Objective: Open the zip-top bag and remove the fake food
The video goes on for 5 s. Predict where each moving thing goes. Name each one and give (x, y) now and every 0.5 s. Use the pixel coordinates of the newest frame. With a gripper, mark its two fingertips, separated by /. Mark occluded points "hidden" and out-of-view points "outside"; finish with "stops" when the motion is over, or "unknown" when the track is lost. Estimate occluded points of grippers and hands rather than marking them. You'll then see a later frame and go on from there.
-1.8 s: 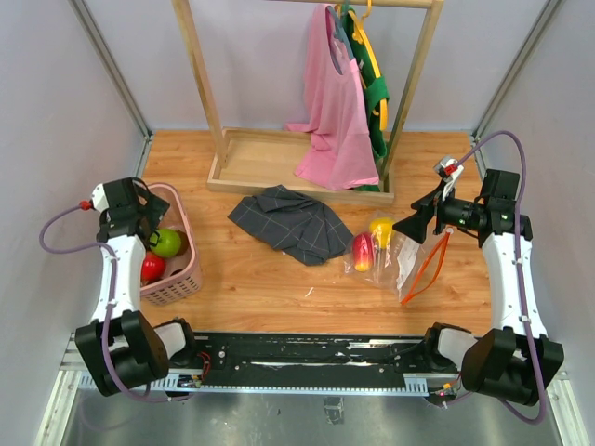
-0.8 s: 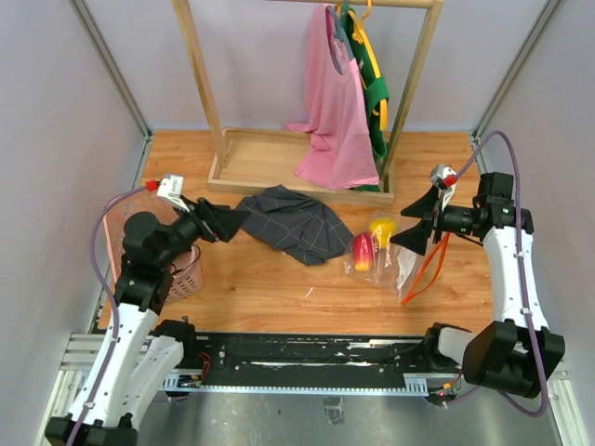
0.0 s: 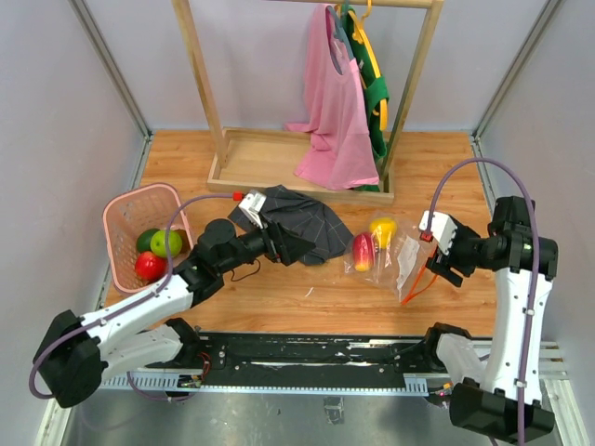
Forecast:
clear zip-top bag with orange zipper: (394, 256) (391, 255) (388, 254) (389, 251) (392, 247) (393, 243) (395, 239) (394, 234) (392, 231) (394, 232) (400, 236)
red and yellow fake mango: (363, 252) (361, 252) (360, 252) (361, 252) (362, 252) (368, 251) (376, 250) (382, 248) (386, 244) (393, 243) (402, 246)
robot's left gripper: (298, 235)/(314, 243) (311, 240)/(328, 247) (329, 230)/(347, 234) (346, 227)/(363, 229) (357, 223)/(371, 226) (365, 227)/(366, 228) (368, 231)/(369, 231) (370, 231)/(370, 231) (370, 231)/(371, 231) (362, 236)/(365, 236) (350, 232)/(355, 233)
robot's right gripper: (433, 269)/(442, 244) (430, 267)/(433, 262) (420, 253)/(423, 248) (411, 250)/(414, 246) (408, 237)/(412, 234) (397, 232)/(402, 229) (386, 225)/(396, 221) (377, 221)/(391, 216) (367, 217)/(383, 214) (364, 217)/(377, 214) (375, 222)/(389, 216)

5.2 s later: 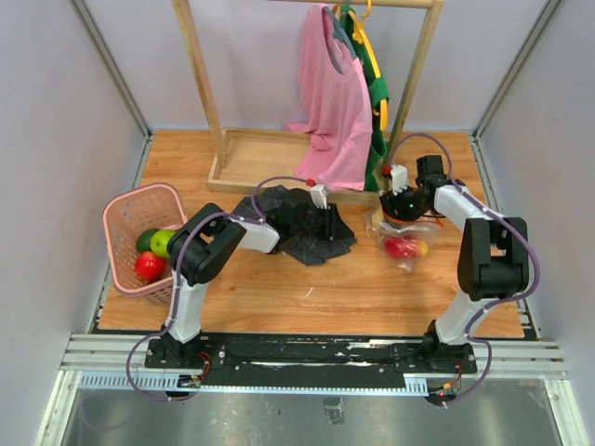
clear zip-top bag with orange zipper: (403, 238) (401, 235) (397, 232) (392, 232) (384, 235) (379, 237) (379, 238) (388, 238) (399, 238) stops
yellow fake pear: (380, 219) (380, 217) (376, 214) (372, 214) (364, 218) (360, 220) (361, 221) (371, 221) (384, 221) stops
red and yellow fake mango: (405, 247) (404, 243) (399, 238) (395, 237) (385, 241) (380, 244) (382, 247) (390, 252) (399, 258) (398, 262) (395, 265)
robot's left gripper: (349, 234)/(354, 235) (346, 238)/(351, 239) (348, 232)/(353, 233) (350, 215)/(356, 215) (348, 215)/(354, 214) (358, 207)/(364, 207) (364, 213)/(368, 213) (349, 223)/(357, 223) (335, 233)/(347, 235) (344, 239)/(353, 247) (361, 234)/(364, 237)
robot's right gripper: (383, 227)/(396, 219) (382, 228)/(400, 215) (376, 223)/(390, 216) (377, 224)/(386, 219) (367, 232)/(375, 224) (363, 230)/(376, 218) (363, 230)/(378, 218) (372, 231)/(385, 221) (384, 230)/(394, 219) (384, 236)/(392, 222) (383, 239)/(389, 225)

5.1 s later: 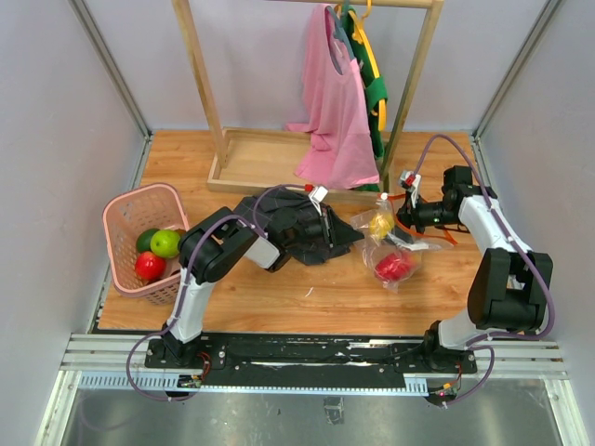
clear zip-top bag with orange zipper: (395, 242) (386, 242) (384, 247) (385, 245) (387, 243) (385, 242) (384, 243) (381, 244) (380, 247) (382, 243) (384, 239)
yellow fake pear: (381, 225) (391, 224) (404, 220) (405, 221) (380, 240) (373, 242) (372, 241) (373, 240) (377, 241) (387, 231) (401, 228)
red and yellow fake mango: (394, 266) (376, 269) (371, 271) (373, 269) (376, 268) (377, 268) (375, 266) (373, 264) (373, 262) stops
robot's left gripper: (363, 235)/(364, 236) (348, 241)/(348, 241) (345, 244)/(345, 244) (341, 239)/(349, 240) (331, 233)/(342, 236) (335, 230)/(341, 232) (355, 244)/(361, 245) (358, 243)/(364, 244) (359, 243)/(365, 244) (351, 242)/(358, 243) (346, 236)/(354, 237)
robot's right gripper: (383, 240)/(389, 225) (390, 241)/(397, 227) (404, 237)/(413, 224) (422, 225)/(426, 222) (427, 222)/(430, 220) (419, 223)/(422, 219) (394, 235)/(399, 227) (377, 241)/(388, 229) (373, 246)/(384, 235) (386, 239)/(397, 227) (401, 231)/(413, 221)

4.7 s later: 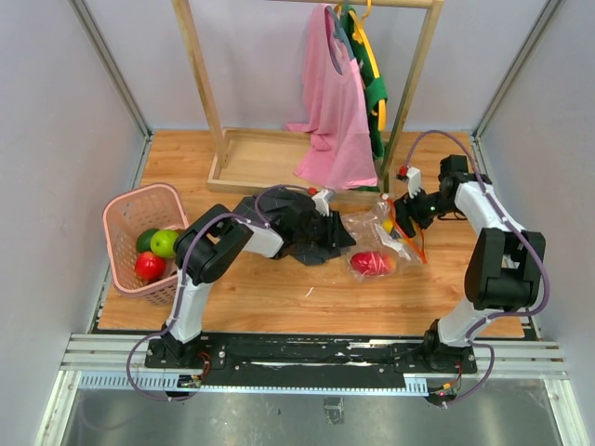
yellow fake pear: (391, 227) (408, 229) (419, 232) (437, 225) (426, 221) (391, 229) (372, 237) (367, 240) (364, 240) stops
robot's left gripper: (348, 242)/(355, 242) (344, 234)/(352, 236) (353, 239)/(362, 242) (332, 230)/(344, 239) (289, 223)/(304, 243) (279, 226)/(295, 251) (300, 232)/(316, 268) (331, 236)/(344, 276) (349, 232)/(358, 271) (362, 228)/(370, 266) (365, 231)/(372, 258)
robot's right gripper: (391, 235)/(403, 224) (401, 233)/(413, 224) (412, 236)/(423, 227) (431, 231)/(446, 218) (425, 228)/(441, 212) (386, 243)/(391, 222) (371, 253)/(371, 231) (367, 255)/(368, 234) (359, 260)/(359, 239) (356, 259)/(355, 240) (354, 257)/(354, 238)

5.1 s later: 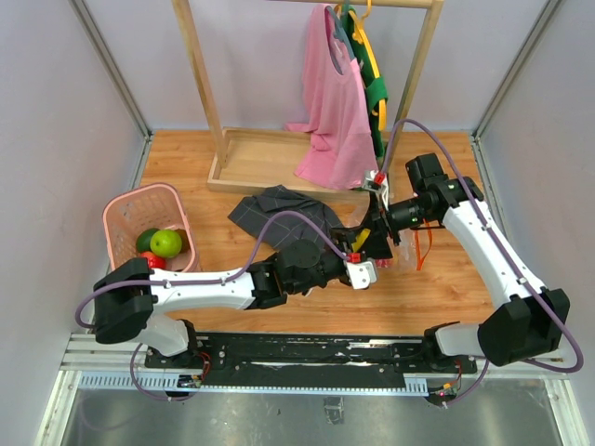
yellow fake pear: (361, 240) (332, 227) (304, 214) (268, 198) hidden hidden hidden (165, 222) stops
green fake apple: (165, 243) (165, 243) (165, 243) (165, 243) (165, 243) (165, 243) (169, 247) (178, 256) (178, 256) (178, 256) hidden
robot's left gripper: (364, 230)/(372, 259) (358, 232)/(369, 261) (334, 234)/(348, 262) (262, 196)/(284, 206) (192, 192)/(213, 185) (151, 203)/(168, 186) (139, 228)/(153, 201) (138, 223)/(153, 193) (159, 205)/(177, 185) (194, 192)/(219, 189) (250, 203)/(270, 215)
robot's right gripper: (354, 257)/(354, 238) (355, 264)/(354, 238) (368, 262)/(367, 232) (380, 252)/(384, 221) (395, 241)/(404, 218) (395, 242)/(403, 219) (394, 242)/(403, 220) (395, 243)/(404, 219) (398, 242)/(409, 218) (405, 230)/(419, 206) (409, 211)/(432, 193)

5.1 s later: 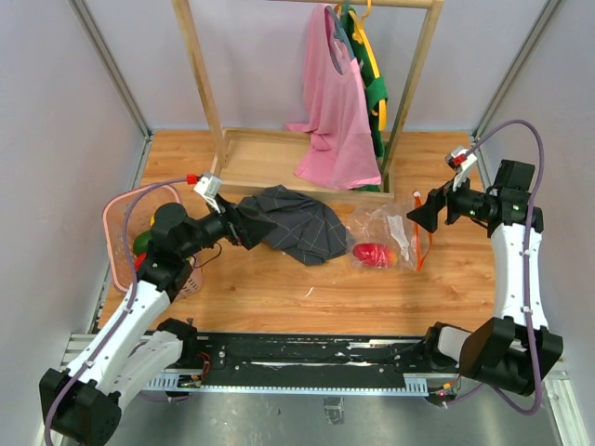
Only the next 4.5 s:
red and yellow fake mango: (375, 255) (375, 255) (375, 255) (375, 255) (377, 255) (379, 255) (381, 258) (384, 249) (401, 238) (412, 238)
robot's left gripper: (259, 213)/(276, 223) (302, 234)/(315, 242) (334, 238)/(348, 242) (345, 243)/(363, 245) (349, 246)/(361, 248) (354, 249)/(359, 250) (358, 252)/(362, 253) (358, 254)/(360, 254) (350, 249)/(351, 249) (339, 243)/(339, 243)
robot's right gripper: (408, 213)/(430, 195) (428, 224)/(450, 206) (429, 230)/(433, 226) (414, 238)/(416, 234) (406, 238)/(407, 230) (394, 251)/(394, 234) (390, 269)/(388, 247) (390, 267)/(389, 247) (402, 251)/(403, 232) (406, 254)/(410, 237)

